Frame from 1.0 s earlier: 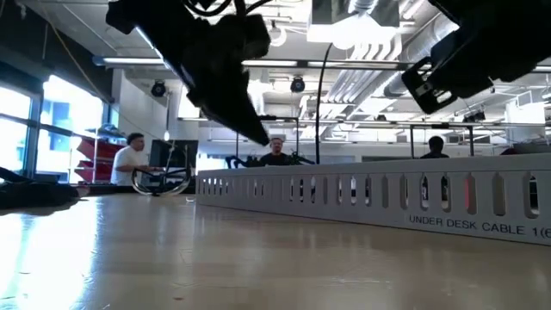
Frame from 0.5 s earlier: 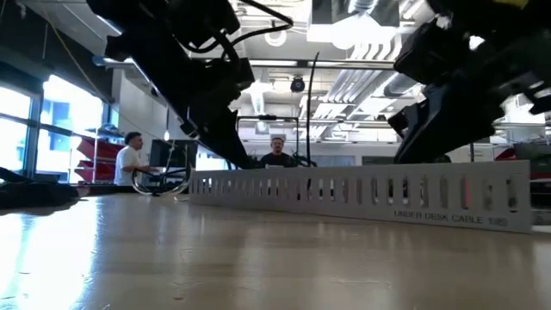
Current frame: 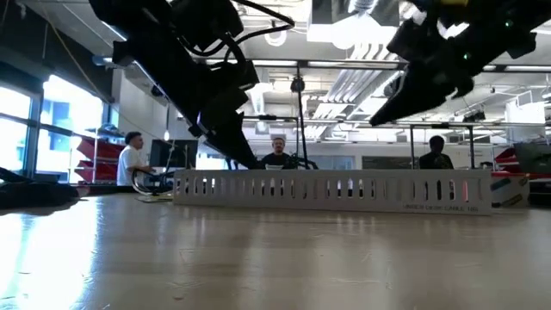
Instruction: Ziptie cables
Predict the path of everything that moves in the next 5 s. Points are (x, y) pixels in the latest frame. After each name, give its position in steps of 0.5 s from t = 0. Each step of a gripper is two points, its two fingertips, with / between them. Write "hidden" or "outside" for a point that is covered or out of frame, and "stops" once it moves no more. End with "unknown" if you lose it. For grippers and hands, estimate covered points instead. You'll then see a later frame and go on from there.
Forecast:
gray slotted cable tray: (327, 189) (318, 189) (308, 189) stops
black zip tie: (302, 123) (296, 124) (289, 126) stops
robot's left gripper: (253, 169)/(253, 169) (236, 170)/(236, 170) (233, 164)/(233, 164) (193, 106)/(193, 106) (156, 106)/(156, 106) (154, 115)/(154, 115) (154, 123)/(154, 123) (154, 126)/(154, 126) (154, 126)/(154, 126) (154, 120)/(154, 120) (150, 76)/(150, 76)
robot's right gripper: (372, 128)/(371, 128) (391, 175)/(389, 175) (383, 144)/(382, 144) (400, 98)/(398, 99) (430, 91)/(429, 93) (431, 87)/(429, 89) (440, 82)/(440, 82) (421, 96)/(421, 96) (421, 100)/(421, 100) (426, 83)/(426, 83) (427, 80)/(427, 80)

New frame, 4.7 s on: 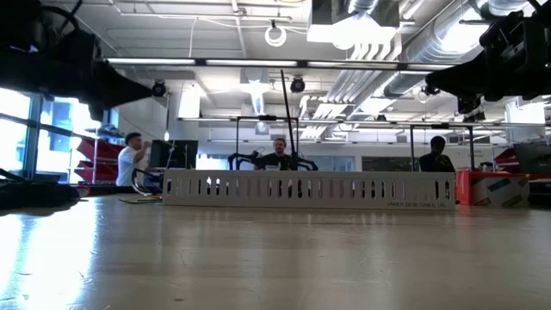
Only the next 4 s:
robot's left gripper: (153, 100)/(153, 100) (150, 78)/(150, 78) (149, 79)/(149, 79) (149, 80)/(149, 80) (143, 70)/(143, 70) stops

